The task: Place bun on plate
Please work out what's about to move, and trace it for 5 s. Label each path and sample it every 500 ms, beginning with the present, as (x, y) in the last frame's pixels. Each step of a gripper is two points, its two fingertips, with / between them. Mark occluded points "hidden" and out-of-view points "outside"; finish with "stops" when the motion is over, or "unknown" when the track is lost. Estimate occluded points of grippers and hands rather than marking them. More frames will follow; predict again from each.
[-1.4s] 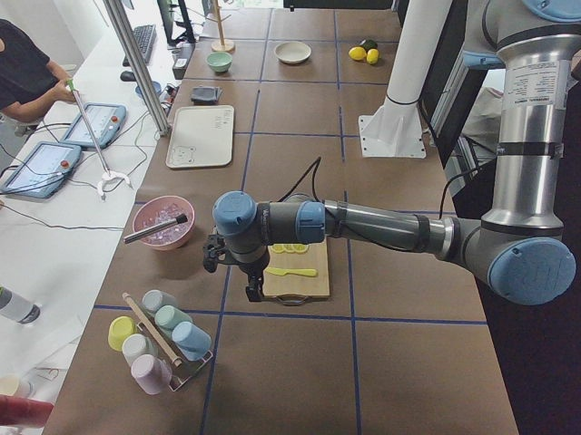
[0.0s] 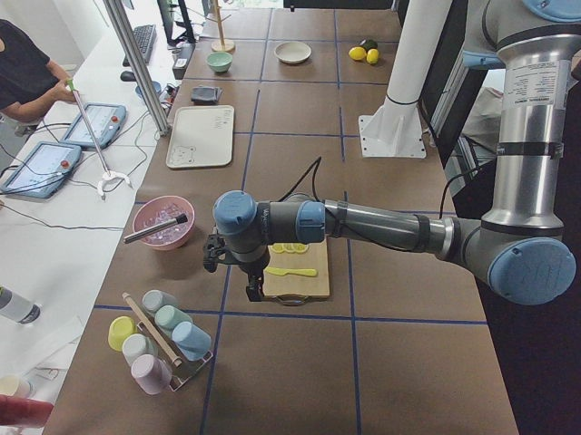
cream round plate: (292, 52) (292, 52) (292, 52) (292, 52) (292, 52) (292, 52) (285, 61) (277, 70) (275, 85) (278, 105) (281, 126)
robot's right gripper: (293, 15)/(293, 7) (292, 16)/(292, 9) (292, 24)/(291, 19) (289, 37)/(290, 32) (289, 47)/(291, 42) (291, 49)/(292, 45) (290, 48)/(290, 48) (280, 51)/(280, 51) (282, 90)/(282, 90) (286, 114)/(287, 114) (288, 118)/(288, 118)

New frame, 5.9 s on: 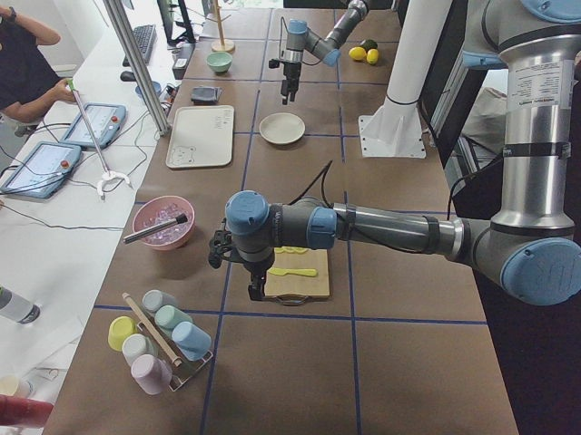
robot's left gripper: (261, 294)/(266, 263) (258, 290)/(265, 259) (254, 272)/(263, 244) (259, 248)/(271, 224) (271, 228)/(283, 208) (277, 228)/(289, 210) (276, 230)/(288, 213) (278, 230)/(289, 214) (279, 230)/(288, 216) (280, 223)/(285, 215) (273, 194)/(276, 188)
robot's right gripper: (285, 108)/(291, 105) (279, 70)/(286, 68) (286, 39)/(290, 36) (297, 27)/(296, 21) stops

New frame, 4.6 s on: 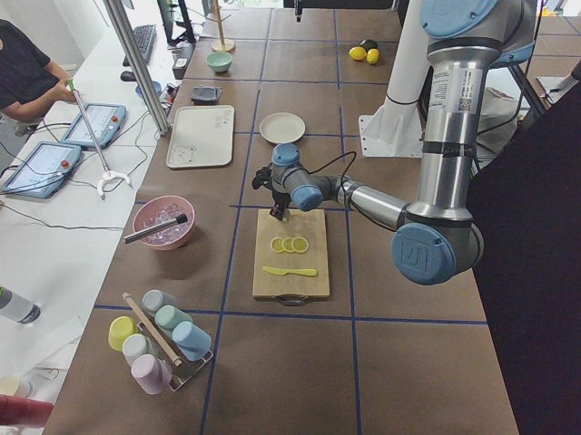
small white bun: (282, 215) hidden hidden (284, 125) (285, 127) (285, 128) (285, 128) (285, 128) (285, 128) hidden hidden
robot's left gripper: (279, 219)/(284, 213) (273, 183)/(277, 176) (283, 141)/(284, 135) (280, 130)/(281, 124) (284, 134)/(286, 128) (285, 134)/(286, 128) (284, 136)/(287, 122) (286, 129)/(290, 114) (287, 130)/(292, 115) (272, 159)/(281, 143) (255, 200)/(268, 181)

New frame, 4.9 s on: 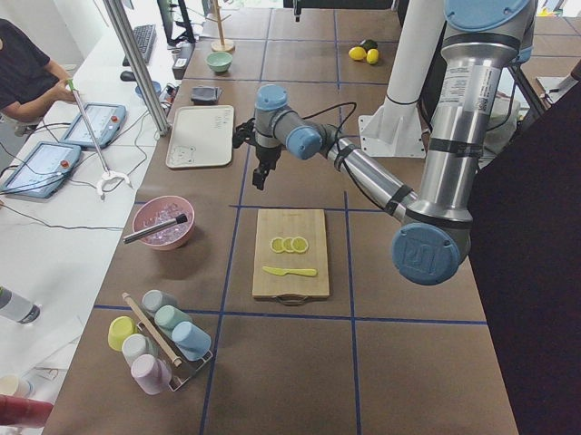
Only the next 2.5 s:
robot's left gripper: (260, 190)/(271, 171) (232, 255)/(248, 232) (228, 298)/(244, 270) (238, 306)/(250, 275) (241, 308)/(253, 277) (245, 304)/(254, 273)
robot's right gripper: (297, 25)/(296, 19) (298, 22)/(296, 16) (300, 19)/(297, 11) (300, 14)/(296, 7) (297, 8)/(293, 1) (297, 7)/(293, 0)

